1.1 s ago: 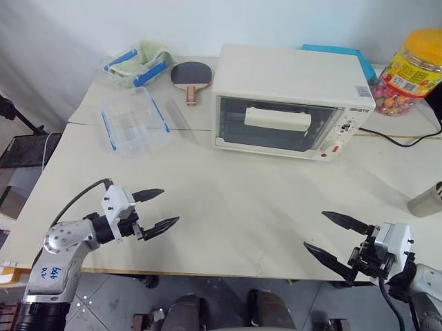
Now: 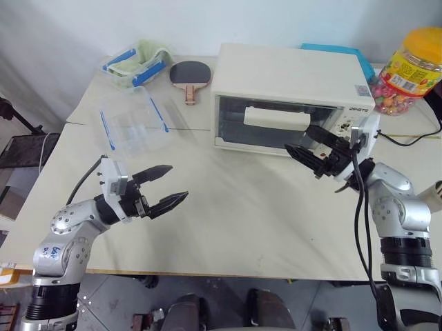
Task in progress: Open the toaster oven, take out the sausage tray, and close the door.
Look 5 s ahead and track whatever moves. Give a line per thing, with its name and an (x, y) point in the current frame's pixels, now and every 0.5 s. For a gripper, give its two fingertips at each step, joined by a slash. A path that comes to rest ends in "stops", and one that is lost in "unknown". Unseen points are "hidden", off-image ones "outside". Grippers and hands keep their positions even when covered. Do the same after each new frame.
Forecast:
glass oven door with white handle: (275, 126) (275, 142) (276, 159) (273, 165) (265, 175) (263, 175) stops
metal baking tray: hidden hidden (275, 102) (277, 103) (272, 102) (269, 102) (265, 103) (264, 106) (263, 116) (262, 125) (264, 143)
red sausage: hidden hidden hidden hidden hidden hidden hidden hidden hidden (263, 129) (265, 141)
left gripper: (173, 167)/(189, 192) (195, 140)/(203, 154) (220, 117)/(221, 120) (236, 139)/(238, 142) (233, 164)/(235, 168) (215, 165)/(225, 178) (196, 167)/(214, 187) (194, 154)/(214, 177) (203, 134)/(222, 156) (212, 113)/(230, 134) (206, 115)/(222, 130)
right gripper: (303, 128)/(285, 145) (297, 148)/(281, 172) (292, 173)/(279, 204) (310, 185)/(293, 214) (361, 200)/(332, 224) (325, 160)/(306, 179) (290, 121)/(279, 135) (271, 113)/(269, 120) (269, 126)/(268, 131) (267, 139)/(268, 143) (269, 155)/(270, 159)

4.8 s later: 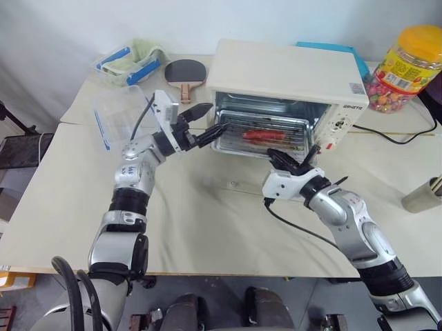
glass oven door with white handle: (260, 175) (263, 173) (263, 173) (263, 173) (263, 173) (263, 173) (263, 173) (271, 147) (278, 125) (283, 127) (284, 128)
metal baking tray: (262, 136) (266, 153) (249, 158) (240, 158) (227, 160) (193, 171) (159, 181) (152, 185) (162, 187) (214, 190) (246, 199)
red sausage: (264, 135) (267, 150) (250, 155) (241, 155) (228, 158) (197, 170) (166, 182) (160, 186) (169, 190) (213, 197) (255, 193)
left gripper: (213, 104)/(230, 123) (196, 132)/(211, 139) (209, 147)/(211, 151) (213, 154)/(210, 157) (198, 162)/(196, 165) (167, 178)/(166, 181) (136, 194)/(136, 198) (129, 198)/(130, 202) (140, 198)/(140, 202) (185, 192)/(183, 195) (219, 191)/(216, 194)
right gripper: (267, 149)/(269, 153) (272, 165)/(273, 169) (257, 170)/(259, 174) (247, 171)/(249, 174) (256, 174)/(260, 183) (280, 184)/(282, 190) (304, 194)/(304, 197) (319, 166)/(319, 169) (331, 147)/(327, 154) (341, 198)/(327, 225) (363, 217)/(343, 249)

